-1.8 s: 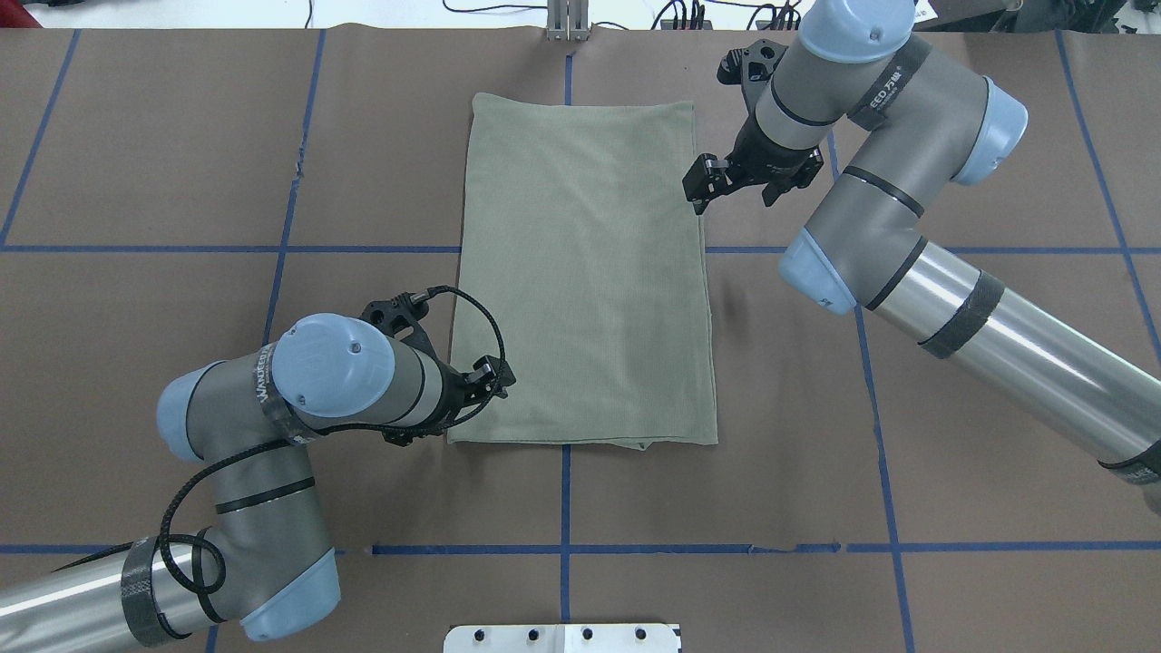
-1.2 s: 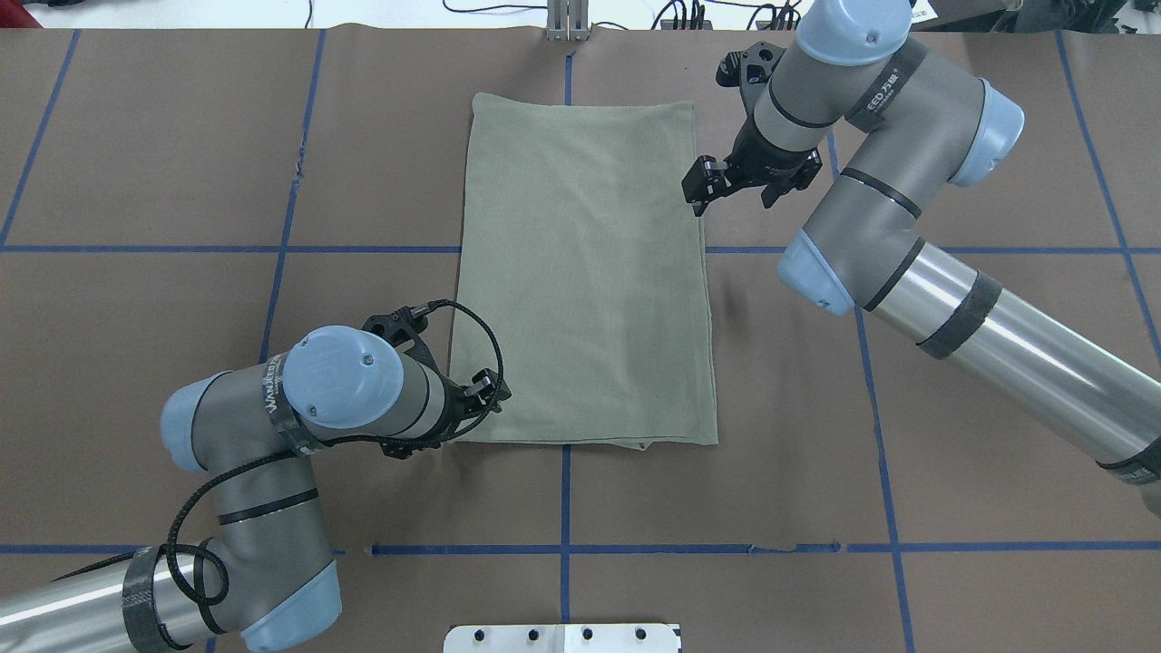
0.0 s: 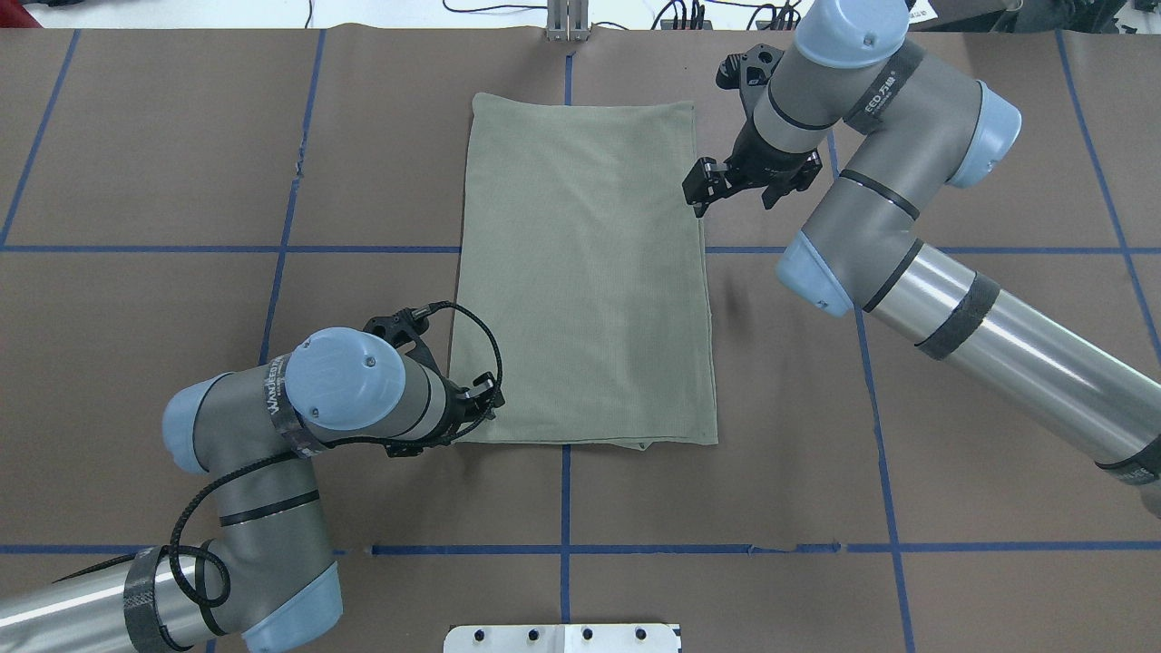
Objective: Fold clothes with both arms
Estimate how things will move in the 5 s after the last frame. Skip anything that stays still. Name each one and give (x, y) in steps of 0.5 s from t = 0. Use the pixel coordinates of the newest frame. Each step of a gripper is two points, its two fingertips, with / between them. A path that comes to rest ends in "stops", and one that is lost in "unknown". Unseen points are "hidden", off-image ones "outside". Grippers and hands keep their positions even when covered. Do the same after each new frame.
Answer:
robot's left gripper: (449, 434)/(489, 412) (452, 439)/(491, 418) (458, 438)/(489, 421) (463, 434)/(481, 424) (472, 420)/(474, 418) (482, 434)/(484, 433) (489, 448)/(491, 447) stops
robot's right gripper: (699, 211)/(762, 203) (702, 212)/(764, 204) (703, 213)/(765, 205) (701, 212)/(764, 204) (686, 220)/(750, 216) (640, 292)/(706, 303) (637, 368)/(702, 395) (644, 404)/(704, 441) (652, 422)/(712, 458) (652, 432)/(709, 467) (661, 444)/(692, 463)

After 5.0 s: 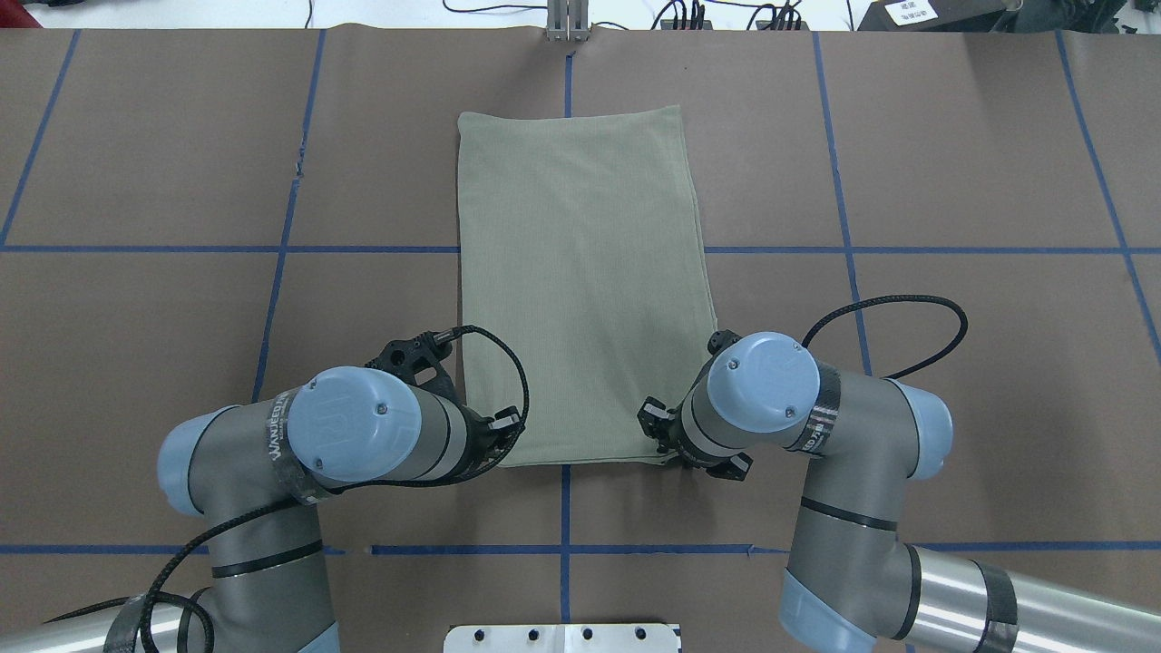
olive green garment: (582, 292) (582, 300) (581, 308) (579, 364) (572, 366) (568, 328) (570, 310) (569, 299) (568, 293) stops
robot's left gripper: (492, 450)/(494, 449) (493, 450)/(495, 449) (500, 468)/(502, 467) (510, 547)/(512, 546) (486, 537)/(488, 536) (457, 418)/(459, 417) (465, 351)/(467, 350) (451, 271)/(453, 269) (456, 242)/(458, 241) (426, 198)/(452, 183) (390, 189)/(448, 158)
robot's right gripper: (660, 443)/(694, 464) (669, 452)/(671, 453) (665, 454)/(666, 455) (668, 498)/(670, 499) (665, 482)/(667, 484) (645, 362)/(647, 363) (632, 270)/(633, 271) (620, 237)/(622, 238) (615, 226)/(617, 227) (616, 179)/(634, 192) (620, 144)/(671, 178)

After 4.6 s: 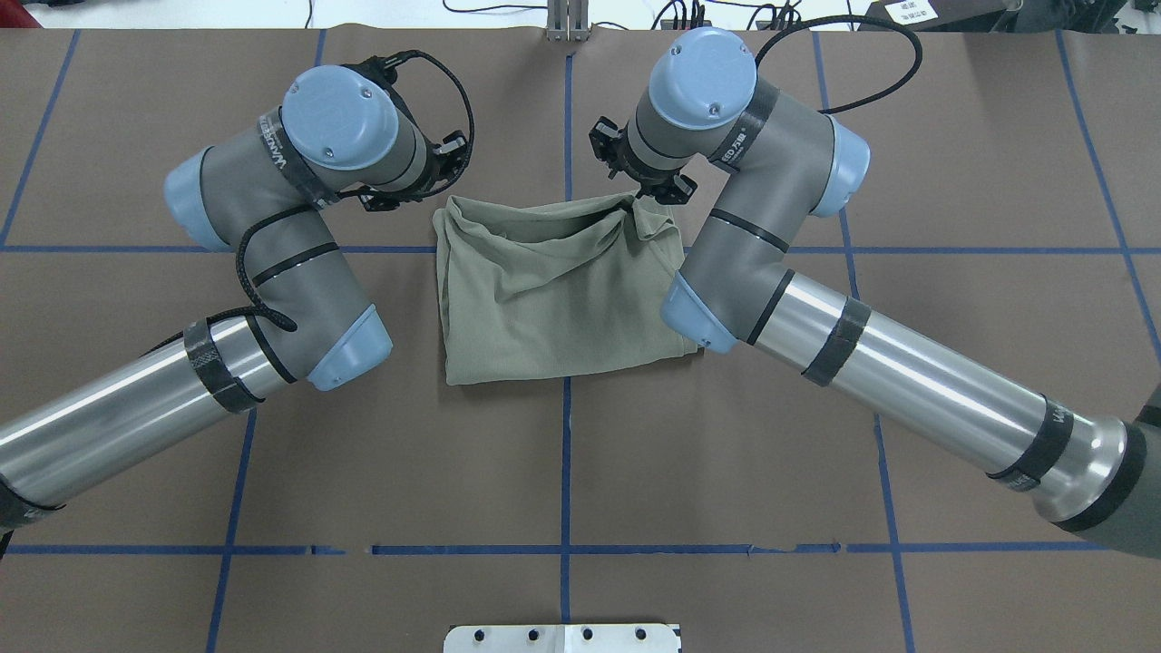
robot's left gripper: (420, 194)/(449, 177) (389, 189)/(448, 158) (354, 184)/(417, 162) (279, 162)/(344, 144) (260, 158)/(327, 140) (259, 157)/(326, 138) (260, 155)/(326, 137) (191, 129)/(260, 119) outside/(68, 129) outside outside
robot's right gripper: (617, 175)/(638, 190) (619, 142)/(673, 178) (585, 185)/(645, 217) (556, 270)/(620, 284) (556, 247)/(619, 251) (583, 207)/(643, 211) (612, 166)/(673, 168) (707, 127)/(770, 127) (861, 119)/(929, 111) (1042, 138)/(1108, 123) (1127, 166)/outside

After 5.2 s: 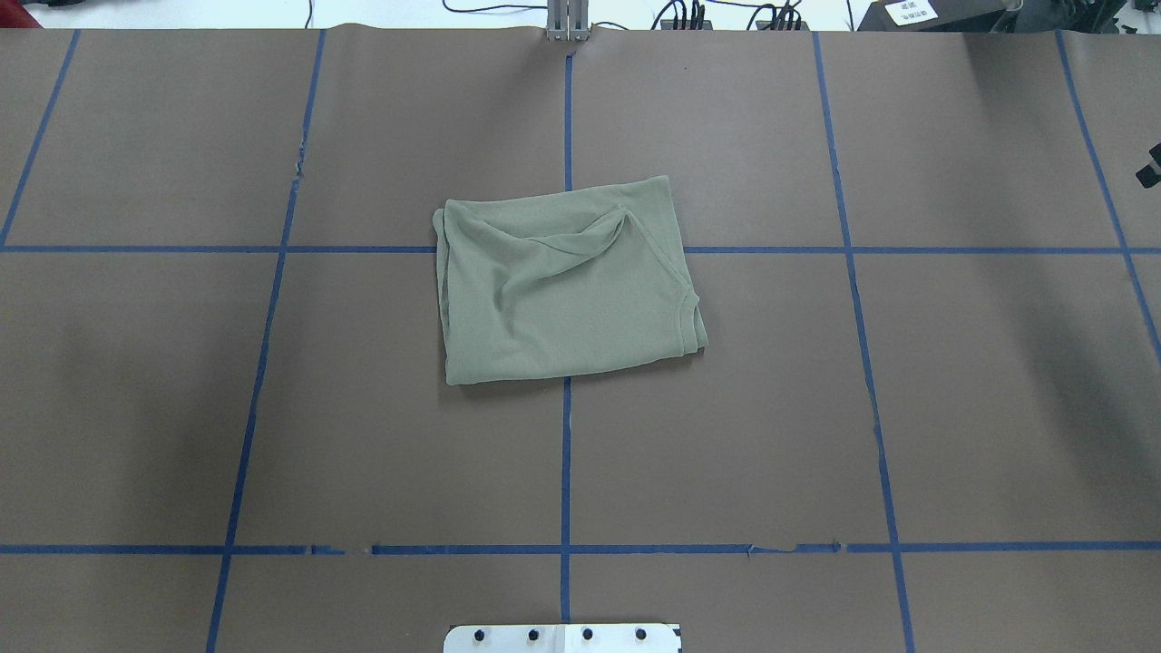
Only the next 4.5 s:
robot's right gripper: (1147, 181)/outside outside outside outside stops

